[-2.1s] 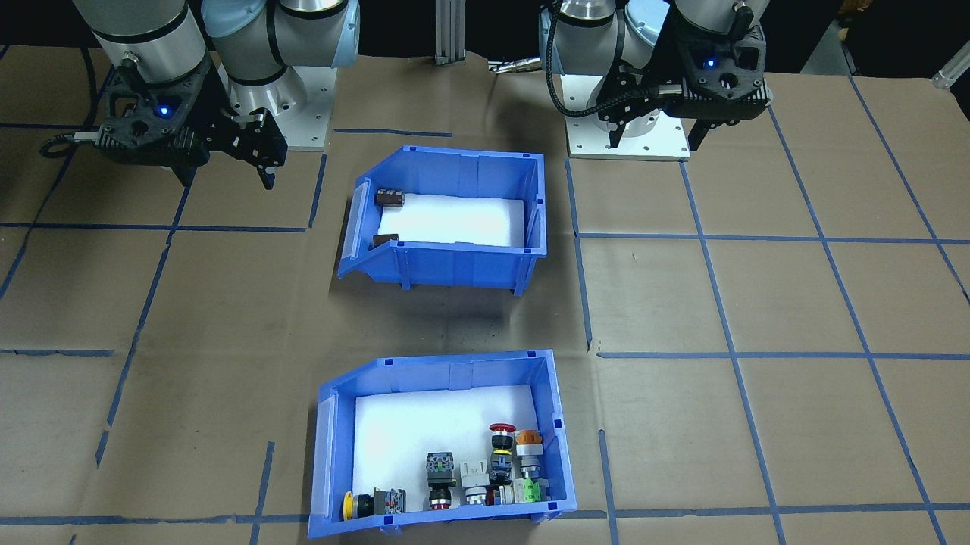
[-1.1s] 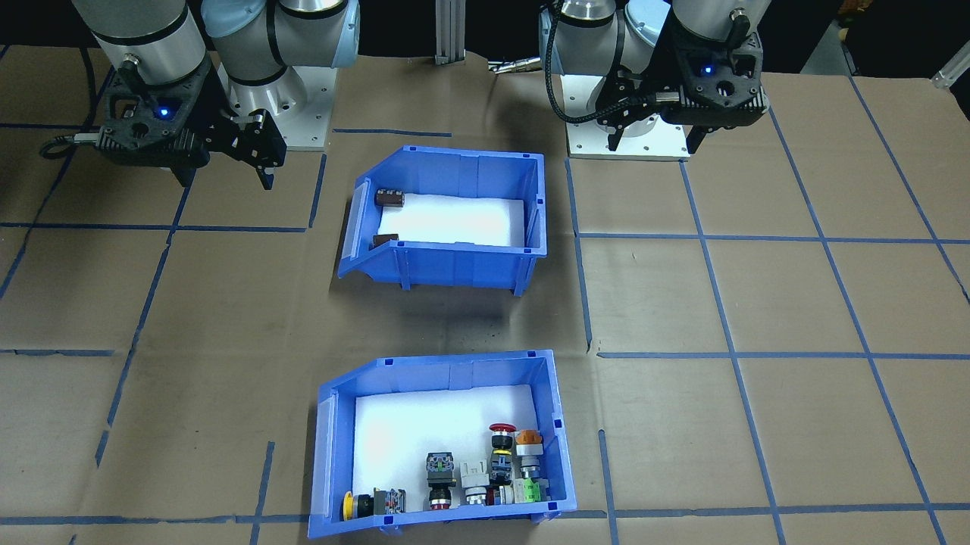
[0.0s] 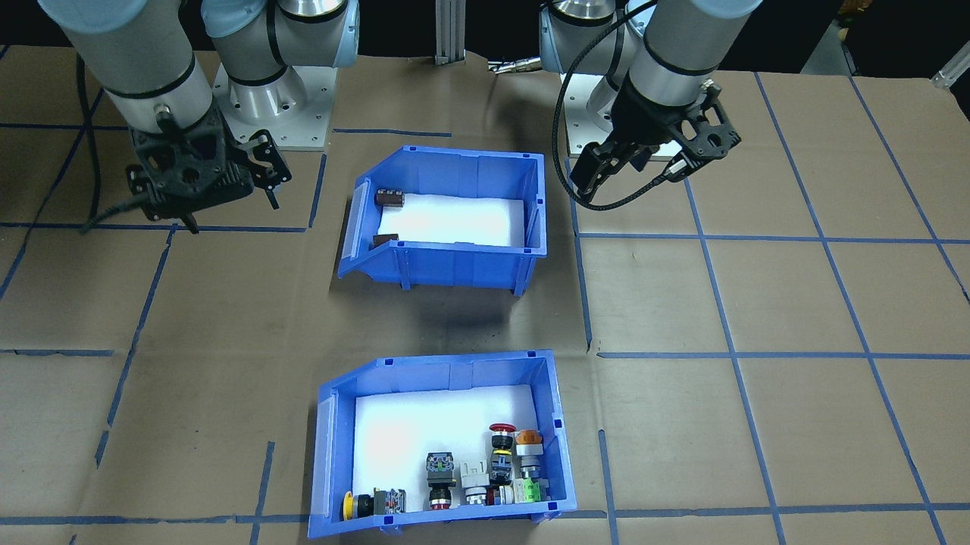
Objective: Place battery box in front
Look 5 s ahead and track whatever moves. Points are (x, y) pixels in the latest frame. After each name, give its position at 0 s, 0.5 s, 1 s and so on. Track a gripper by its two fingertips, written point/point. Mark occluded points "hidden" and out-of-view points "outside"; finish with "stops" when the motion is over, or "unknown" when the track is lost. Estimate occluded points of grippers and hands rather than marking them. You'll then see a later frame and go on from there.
blue bin with dark cylindrical batteries: (446, 220) (446, 220) (446, 220) (446, 220) (446, 220) (446, 220) (450, 224) (456, 229) (463, 236) (514, 284) (509, 327)
blue bin with colored push buttons: (441, 442) (441, 442) (441, 442) (441, 442) (441, 442) (441, 442) (405, 446) (358, 451) (310, 455) (200, 430) (152, 398)
left gripper: (194, 232)/(277, 209) (219, 299)/(283, 247) (314, 332)/(354, 292) (416, 361)/(432, 337) (474, 383)/(475, 369) (468, 395)/(470, 382) (433, 399)/(435, 386) (389, 400)/(391, 387) (343, 401)/(346, 389) (218, 372)/(223, 361) (157, 338)/(164, 328)
right gripper: (585, 200)/(655, 182) (537, 194)/(590, 171) (518, 186)/(557, 164) (502, 176)/(528, 157) (491, 172)/(507, 156) (489, 175)/(496, 163) (487, 180)/(493, 170) (486, 186)/(492, 177) (486, 193)/(492, 184) (520, 229)/(526, 220) (514, 266)/(519, 257)

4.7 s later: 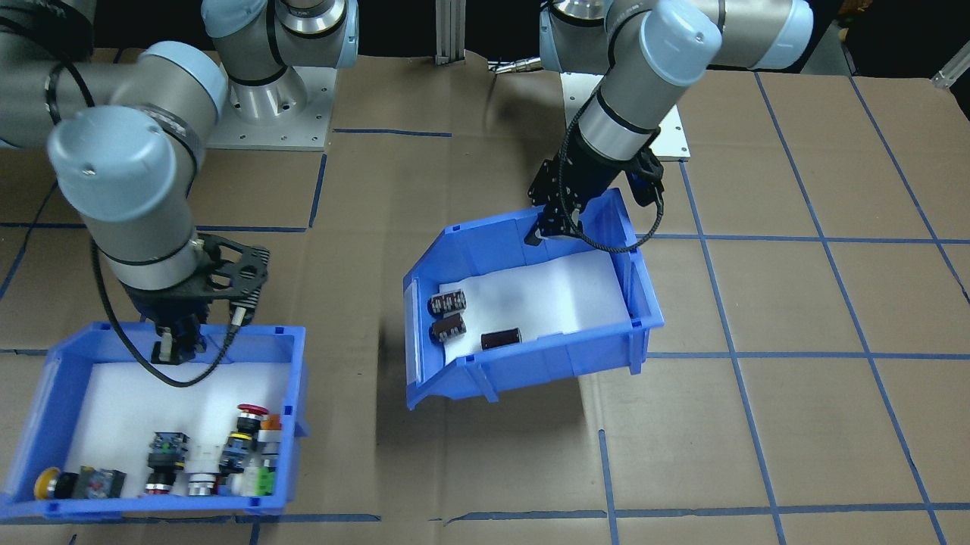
blue bin with dark cylindrical batteries: (532, 301) (497, 341) (462, 381) (427, 421) (421, 430) stops
blue bin with colored push buttons: (161, 421) (148, 385) (135, 349) (122, 313) (139, 293) (162, 271) (199, 248) (252, 241) (302, 239) (353, 238) (398, 236)
left gripper: (173, 362)/(179, 351) (149, 325)/(156, 315) (125, 288)/(133, 278) (101, 251)/(110, 242) (125, 232)/(133, 224) (158, 212)/(165, 204) (209, 191)/(215, 185) (264, 186)/(270, 180) (315, 186)/(319, 179) (367, 185)/(369, 178) (414, 185)/(414, 177)
right gripper: (532, 242)/(538, 233) (504, 280)/(509, 271) (476, 317)/(479, 308) (448, 355)/(449, 346) (444, 368)/(444, 349) (455, 375)/(453, 337) (511, 353)/(515, 295) (600, 285)/(647, 260) (621, 246)/(679, 231) (642, 208)/(712, 203) (661, 173)/(741, 177)

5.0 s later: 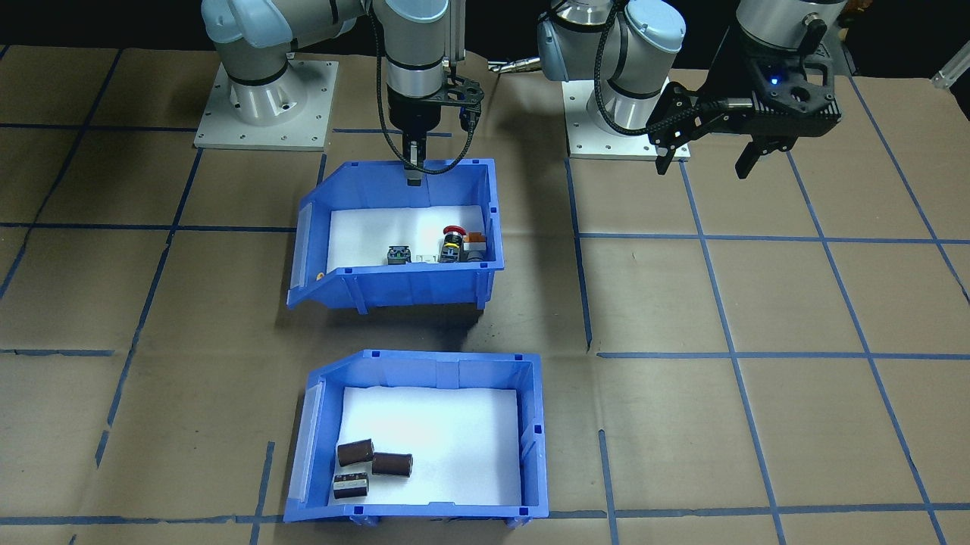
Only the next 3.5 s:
left gripper: (414, 185)/(414, 177) (413, 189)/(413, 181) (408, 193)/(410, 184) (352, 201)/(378, 178) (297, 209)/(347, 172) (207, 184)/(284, 165) (185, 181)/(266, 177) (185, 185)/(264, 194)

